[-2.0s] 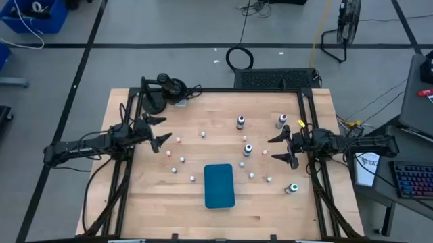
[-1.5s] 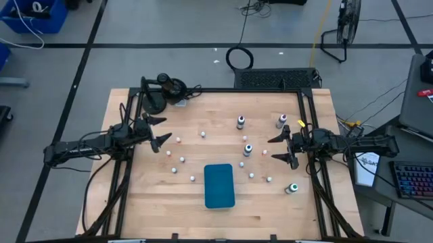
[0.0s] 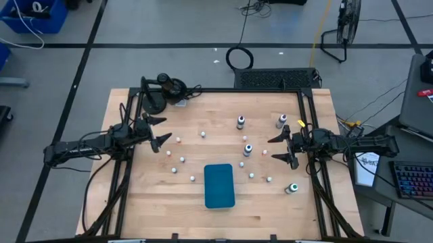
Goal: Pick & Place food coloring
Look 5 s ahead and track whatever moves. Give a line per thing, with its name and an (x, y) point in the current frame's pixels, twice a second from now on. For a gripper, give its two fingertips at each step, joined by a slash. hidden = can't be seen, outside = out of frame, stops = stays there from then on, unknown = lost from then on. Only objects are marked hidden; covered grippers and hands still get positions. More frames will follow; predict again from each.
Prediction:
robot's right gripper: (270, 155)/(268, 143) (270, 155)/(268, 142) (270, 155)/(268, 143) (270, 155)/(268, 142) (270, 155)/(268, 142) (272, 152)/(268, 142) (272, 149)/(269, 139) (271, 148)/(269, 138) (273, 123)/(277, 116) (256, 167)/(260, 158) (264, 182)/(271, 174)

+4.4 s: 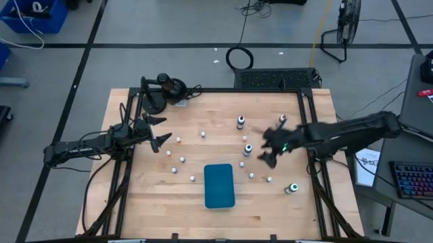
robot's right gripper: (255, 158)/(259, 149) (263, 179)/(271, 171) (263, 182)/(272, 174) (262, 182)/(271, 175) (266, 179)/(270, 175) (262, 173)/(264, 172) (236, 171)/(236, 168) (212, 167)/(212, 164) (214, 170)/(214, 168) (219, 174)/(219, 172) (218, 178)/(218, 168)

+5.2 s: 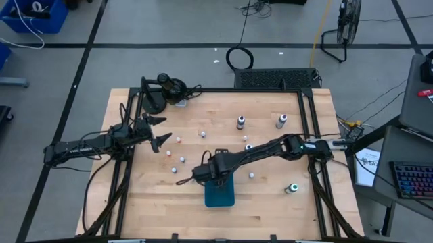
robot's right gripper: (220, 176)/(221, 166) (241, 176)/(245, 166) (252, 174)/(257, 166) (247, 175)/(252, 167) (247, 176)/(252, 169) (246, 177)/(247, 175) (230, 177)/(230, 174) (213, 168)/(213, 166) (223, 172)/(223, 169) (228, 176)/(228, 173) (228, 177)/(228, 172)

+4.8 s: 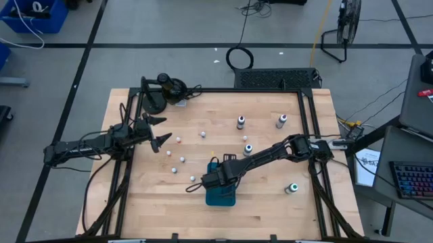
robot's right gripper: (228, 176)/(228, 173) (229, 180)/(230, 173) (230, 173)/(231, 167) (257, 156)/(260, 150) (266, 151)/(269, 146) (261, 152)/(264, 147) (261, 154)/(264, 150) (258, 155)/(259, 153) (236, 156)/(237, 154) (216, 175)/(216, 172) (218, 188)/(218, 185)

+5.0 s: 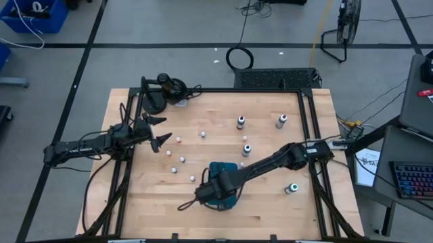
robot's right gripper: (218, 188)/(218, 185) (227, 189)/(227, 187) (228, 192)/(227, 184) (228, 190)/(227, 181) (240, 166)/(241, 157) (240, 165)/(241, 156) (238, 168)/(238, 159) (237, 169)/(238, 161) (238, 168)/(238, 162) (239, 168)/(239, 166) (227, 170)/(227, 167)

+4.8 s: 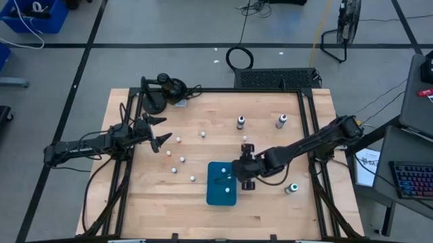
robot's right gripper: (235, 168)/(235, 165) (221, 172)/(221, 170) (211, 178)/(211, 176) (213, 182)/(213, 180) (213, 183)/(212, 180) (213, 184)/(212, 178) (224, 161)/(225, 154) (244, 142)/(248, 133) (247, 149)/(250, 141) (242, 152)/(246, 145) (239, 152)/(240, 147)

